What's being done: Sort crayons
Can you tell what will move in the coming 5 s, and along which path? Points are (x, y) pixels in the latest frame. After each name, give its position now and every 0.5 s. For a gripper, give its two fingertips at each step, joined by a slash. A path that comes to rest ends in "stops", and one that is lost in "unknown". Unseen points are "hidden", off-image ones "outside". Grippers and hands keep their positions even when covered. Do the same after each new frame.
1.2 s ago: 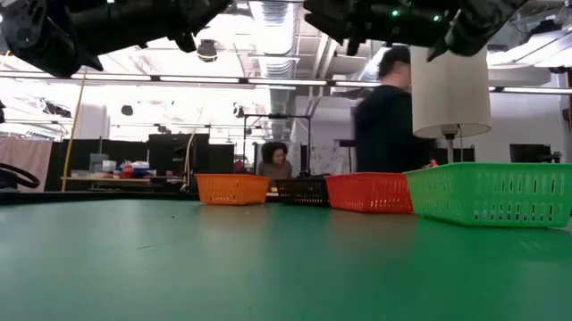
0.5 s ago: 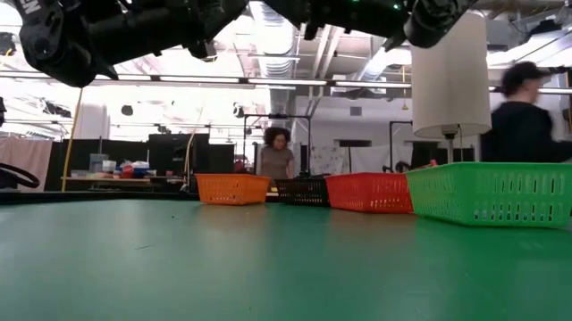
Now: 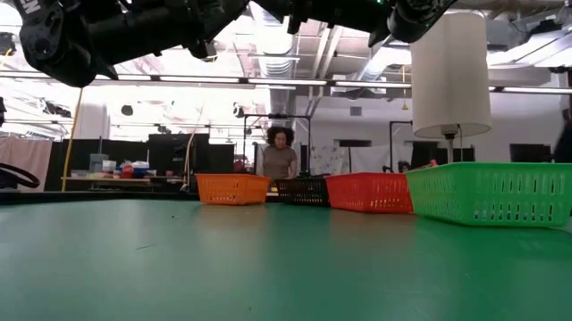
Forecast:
robot's left gripper: (246, 7)/(246, 7) (246, 10)/(246, 10) (248, 49)/(251, 41) (237, 75)/(240, 66) (225, 80)/(230, 72) (225, 69)/(228, 60) (187, 21)/(185, 7) (158, 35)/(155, 21) (152, 46)/(145, 31) (132, 21)/(117, 2) (139, 51)/(132, 37)
robot's right gripper: outside outside (283, 15)/(283, 15) (304, 127)/(304, 127) (311, 159)/(314, 160) (308, 111)/(315, 115) outside outside (452, 18)/(446, 34) (446, 39)/(437, 54) (447, 82)/(437, 95)

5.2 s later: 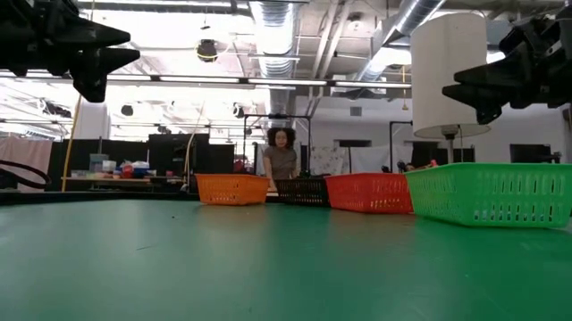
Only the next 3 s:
robot's left gripper: (138, 53)/(130, 38) (136, 70)/(129, 53) (135, 83)/(128, 67) stops

